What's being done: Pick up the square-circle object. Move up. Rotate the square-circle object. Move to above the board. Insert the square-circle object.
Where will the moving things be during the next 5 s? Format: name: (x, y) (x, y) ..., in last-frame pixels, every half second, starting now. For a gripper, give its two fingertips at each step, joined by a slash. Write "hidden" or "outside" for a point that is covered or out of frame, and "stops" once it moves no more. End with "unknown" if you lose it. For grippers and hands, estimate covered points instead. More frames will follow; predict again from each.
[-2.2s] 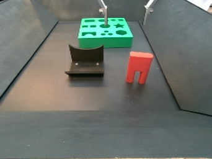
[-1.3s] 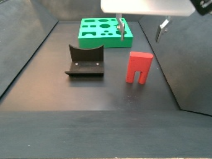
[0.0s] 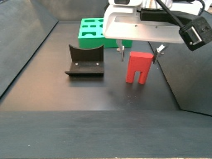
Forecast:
red square-circle peg: (139, 67) (139, 67) (138, 66) (138, 60) (139, 53) (139, 47) (137, 23) (138, 11) (139, 4) stops
gripper: (124, 60)/(152, 62) (125, 63)/(153, 65) (132, 63)/(144, 64) (132, 63)/(145, 64) (131, 57)/(143, 59) (132, 44)/(145, 45) (130, 18)/(144, 20) outside outside outside outside

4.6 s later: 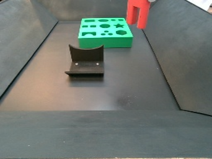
red square-circle peg: (139, 3) (139, 3) (139, 3) (139, 3) (139, 3) (139, 3) (139, 2) (140, 6) (138, 20) (135, 38) (133, 49)
gripper: outside outside outside outside outside outside outside outside (143, 18)/(131, 18) (140, 36)/(129, 36) (137, 49)/(127, 49)

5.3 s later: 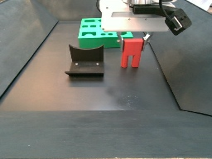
gripper: (137, 50)/(126, 50) (143, 46)/(119, 46) (147, 31)/(122, 31) (146, 30)/(123, 34) (143, 29)/(126, 36) (139, 28)/(130, 37) (135, 27)/(135, 38) (131, 27)/(140, 38) (127, 27)/(144, 38) (124, 28)/(147, 36) (123, 30)/(149, 35)

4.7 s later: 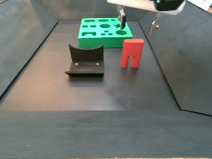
red square-circle peg: (132, 53) (132, 53) (132, 53) (132, 53) (132, 44) (132, 32) (132, 16) (132, 3) hidden hidden hidden
gripper: (123, 29)/(148, 36) (122, 31)/(149, 34) (122, 33)/(149, 33) (122, 46)/(146, 46) (127, 54)/(138, 54) (125, 38)/(136, 39) (125, 17)/(137, 18) outside outside outside outside

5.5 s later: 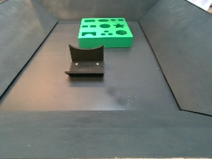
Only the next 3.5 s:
red square-circle peg: hidden hidden (120, 0) (119, 3) (119, 8) (115, 8) (117, 11) (120, 15)
gripper: outside outside outside (115, 4)/(122, 4) (114, 9)/(122, 9) (112, 9)/(119, 9) (112, 9)/(120, 9) (117, 16)/(124, 15)

